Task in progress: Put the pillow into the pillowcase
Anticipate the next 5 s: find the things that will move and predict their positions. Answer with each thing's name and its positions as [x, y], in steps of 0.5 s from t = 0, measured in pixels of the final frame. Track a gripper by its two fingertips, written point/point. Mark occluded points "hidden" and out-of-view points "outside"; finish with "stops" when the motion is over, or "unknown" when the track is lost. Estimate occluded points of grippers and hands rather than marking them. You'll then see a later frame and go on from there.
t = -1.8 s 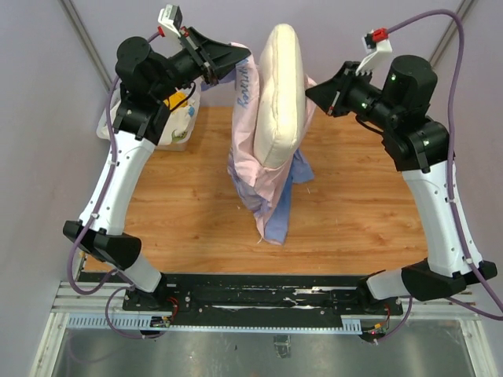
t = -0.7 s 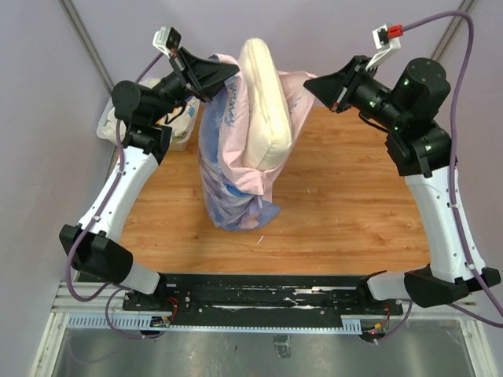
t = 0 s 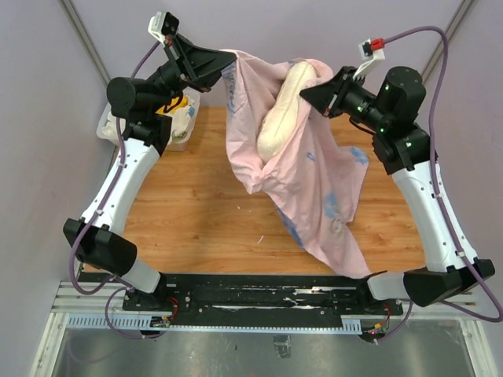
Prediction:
cream pillow: [284, 126] [275, 126] [291, 137] [273, 129] [291, 132] [271, 129] [255, 126] hidden hidden hidden hidden
blue and pink Elsa pillowcase: [299, 157] [291, 156] [283, 153] [274, 148] [289, 147] [275, 144] [252, 130] [215, 138] [250, 171] [265, 189] [267, 196]
robot's left gripper: [234, 53]/[234, 53] [242, 75]/[242, 75] [224, 37]/[224, 37] [234, 51]/[234, 51] [234, 45]/[234, 45] [229, 41]/[229, 41] [190, 13]/[190, 13] [181, 16]/[181, 16] [258, 68]/[258, 68] [307, 104]/[307, 104] [329, 127]/[329, 122]
robot's right gripper: [302, 91]/[302, 91] [326, 60]/[327, 60] [300, 83]/[300, 83] [317, 45]/[317, 45] [327, 56]/[327, 56] [323, 53]/[323, 53] [279, 43]/[280, 43] [273, 65]/[273, 65] [308, 108]/[308, 108] [335, 133]/[336, 134] [346, 135]/[357, 140]

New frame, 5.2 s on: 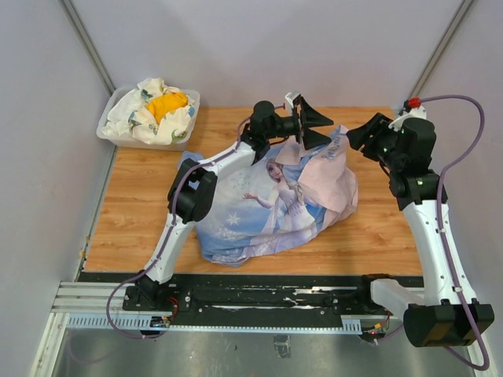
robot's left gripper: [330, 139]/[332, 122] [285, 125]/[295, 110] [254, 145]/[265, 133] [239, 163]/[251, 152] [223, 194]/[237, 183] [219, 211]/[235, 198] [219, 214]/[235, 201] [221, 213]/[237, 201] [220, 215]/[236, 203] [219, 215]/[235, 202] [216, 227]/[230, 215]
robot's right gripper: [350, 132]/[364, 138] [343, 140]/[356, 146] [308, 175]/[322, 177] [312, 183]/[324, 185] [311, 191]/[326, 192] [330, 207]/[347, 209] [337, 202]/[355, 200] [342, 202]/[360, 198] [343, 209]/[357, 205] [357, 209]/[359, 209] [352, 199]/[352, 199]

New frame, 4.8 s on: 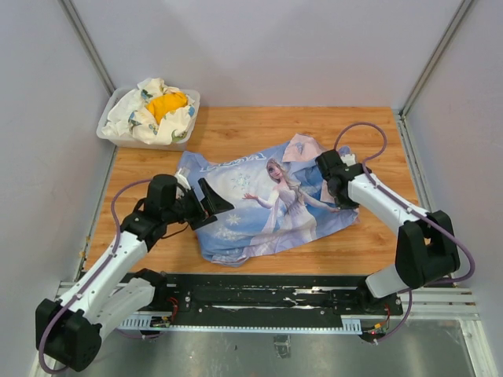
blue and pink Elsa pillowcase: [266, 200] [266, 200] [266, 200] [266, 200] [266, 200] [266, 200] [267, 192] [269, 175] [277, 161] [287, 155] [288, 164]
robot's left gripper: [217, 219]/[233, 206] [214, 243]/[230, 233] [215, 261]/[238, 262] [219, 255]/[244, 260] [230, 258]/[252, 264] [235, 258]/[236, 258] [238, 236]/[238, 236] [221, 201]/[221, 201] [200, 130]/[200, 130] [193, 109]/[193, 109] [195, 90]/[195, 90]
robot's right gripper: [355, 206]/[355, 206] [346, 197]/[347, 197] [342, 197]/[342, 197] [342, 200]/[342, 200] [342, 201]/[342, 201] [343, 201]/[343, 201] [345, 188]/[345, 188] [349, 160]/[349, 160] [358, 117]/[358, 117] [394, 95]/[395, 95] [388, 71]/[389, 71]

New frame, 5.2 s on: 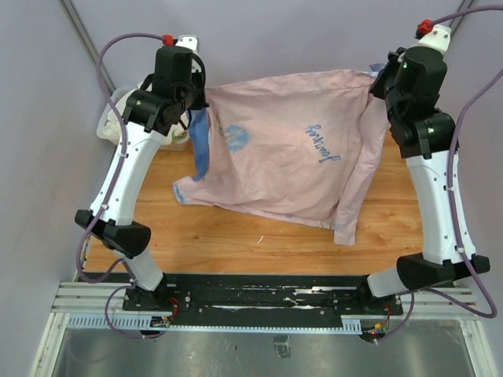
blue and pink Elsa pillowcase: [286, 151] [301, 158] [300, 161] [300, 164] [300, 165] [300, 164] [298, 160] [296, 157] [293, 143] [288, 120] [290, 145]
robot's left gripper: [201, 95]/[201, 95] [185, 77]/[187, 76] [195, 102]/[203, 102] [216, 111]/[232, 114] [226, 133]/[241, 143] [231, 142]/[247, 152] [227, 136]/[228, 137] [221, 107]/[221, 107] [215, 63]/[215, 63] [199, 68]/[199, 68] [213, 50]/[213, 50]
robot's right gripper: [383, 72]/[384, 72] [395, 60]/[396, 60] [384, 70]/[384, 70] [379, 74]/[380, 75] [369, 75]/[369, 75] [369, 75]/[369, 75] [368, 75]/[369, 75] [373, 74]/[374, 74] [384, 41]/[384, 41] [392, 51]/[392, 51] [391, 15]/[391, 15]

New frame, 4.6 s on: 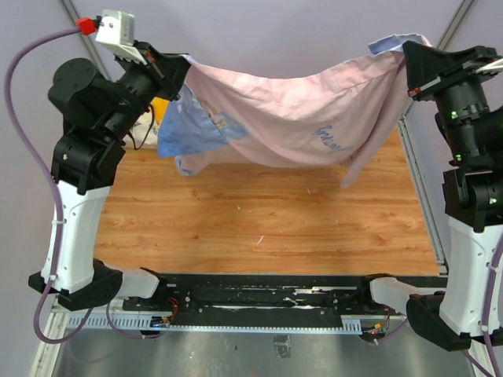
blue and pink Elsa pillowcase: [287, 115] [291, 155] [300, 98] [293, 134] [285, 157] [278, 158] [271, 159] [267, 188] [269, 209] stops
robot's left gripper: [192, 56]/[192, 56] [221, 60]/[221, 60] [199, 37]/[199, 37] [207, 56]/[207, 56] [214, 60]/[214, 60] [220, 42]/[220, 42] [216, 125]/[216, 125] [218, 169]/[220, 170] [215, 183]/[221, 184] [215, 178]/[223, 176] [219, 190]/[225, 187]
robot's right gripper: [407, 40]/[407, 40] [377, 31]/[378, 31] [428, 5]/[429, 5] [403, 33]/[403, 33] [385, 30]/[386, 30] [384, 24]/[384, 24] [362, 117]/[362, 117] [363, 163]/[364, 163] [367, 197]/[379, 204] [347, 174]/[362, 182] [309, 182]/[323, 185]

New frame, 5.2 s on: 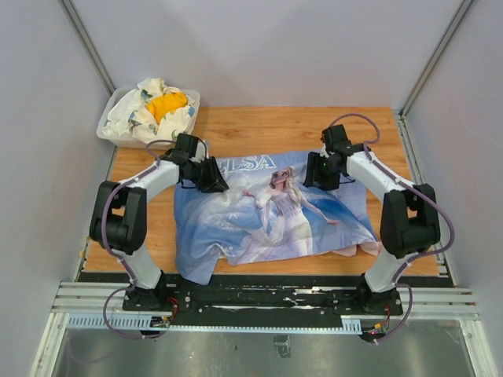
blue and pink Elsa pillowcase: [271, 210] [277, 189] [284, 169] [286, 160] [287, 160] [287, 160] [288, 159] [287, 160] [283, 163] stops
robot's left gripper: [222, 190]/[228, 188] [237, 154]/[242, 151] [236, 138]/[242, 135] [215, 170]/[222, 166] [206, 211]/[213, 205] [212, 200]/[222, 197] [219, 208]/[228, 207] [220, 212]/[220, 212] [199, 227]/[199, 227] [192, 229]/[193, 229] [192, 228]/[192, 227]
robot's right gripper: [305, 186]/[320, 189] [314, 161]/[328, 165] [321, 141]/[337, 146] [335, 150]/[353, 156] [333, 172]/[352, 179] [333, 175]/[351, 181] [333, 175]/[351, 181] [333, 175]/[351, 182] [330, 182]/[348, 189] [336, 185]/[356, 194] [363, 188]/[376, 206]

